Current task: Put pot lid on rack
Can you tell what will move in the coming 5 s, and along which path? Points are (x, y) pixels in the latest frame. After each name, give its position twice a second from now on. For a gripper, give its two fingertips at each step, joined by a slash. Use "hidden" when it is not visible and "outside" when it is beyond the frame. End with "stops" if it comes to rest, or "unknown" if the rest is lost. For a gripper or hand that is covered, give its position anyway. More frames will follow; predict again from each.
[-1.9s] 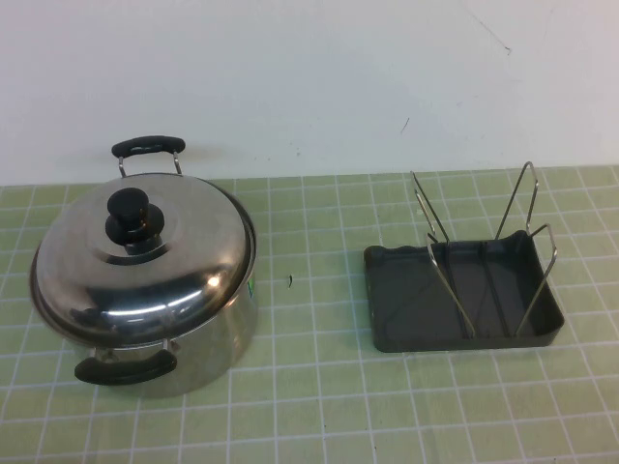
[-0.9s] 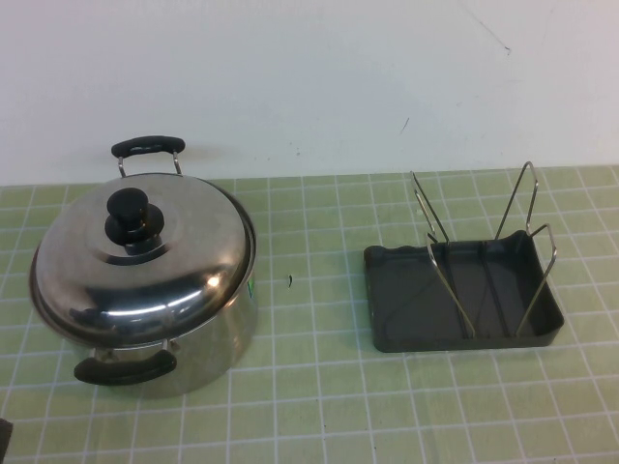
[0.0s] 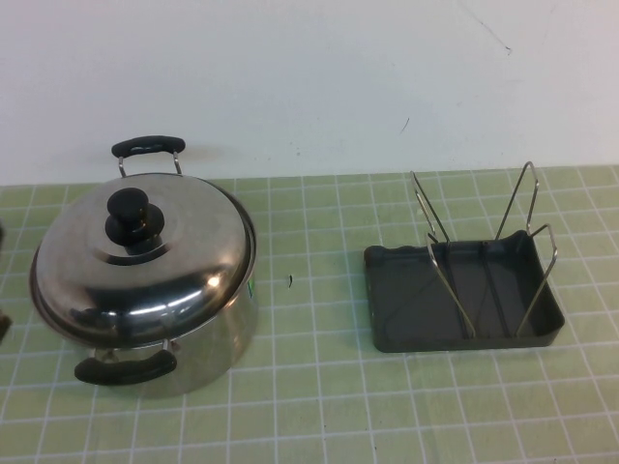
steel pot lid with black knob: (141, 258) (141, 258) (141, 258) (168, 255) (235, 246) (302, 237) (335, 230) (358, 236) (389, 213) (451, 146) (516, 117)
robot's left gripper: outside (85, 174)/(155, 185) (123, 202)/(176, 203) (139, 168)/(169, 168) (133, 92)/(156, 85) (274, 120)/(291, 115) (290, 121)/(307, 117) (304, 128)/(321, 126) (340, 141)/(358, 141) (322, 134)/(354, 136) (226, 180)/(228, 180)
robot's right gripper: outside outside outside outside outside (595, 332)/(597, 332) (476, 220)/(477, 233) (447, 200)/(456, 213) (396, 170)/(402, 178) (409, 167)/(414, 166) (483, 145)/(493, 140)

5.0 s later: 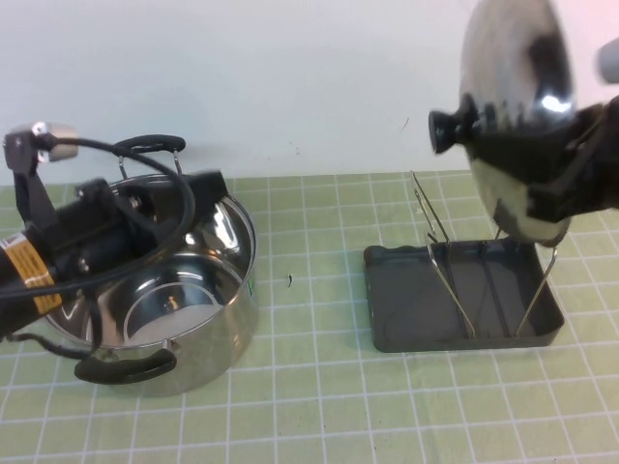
steel pot lid with black knob: (516, 117) (479, 176) (480, 220) stops
robot's left gripper: (226, 180)/(228, 180) (240, 237)/(240, 237) (226, 244)/(227, 244) (60, 188)/(61, 188) outside (73, 410)/(73, 410) (76, 415)/(77, 416) (90, 426)/(91, 427) (103, 438)/(104, 438) (104, 439)/(105, 440) (5, 361)/(5, 361)
robot's right gripper: (483, 145)/(493, 140) (448, 202)/(456, 197) (437, 211)/(472, 193) (575, 128)/(582, 122) outside outside outside outside outside stops

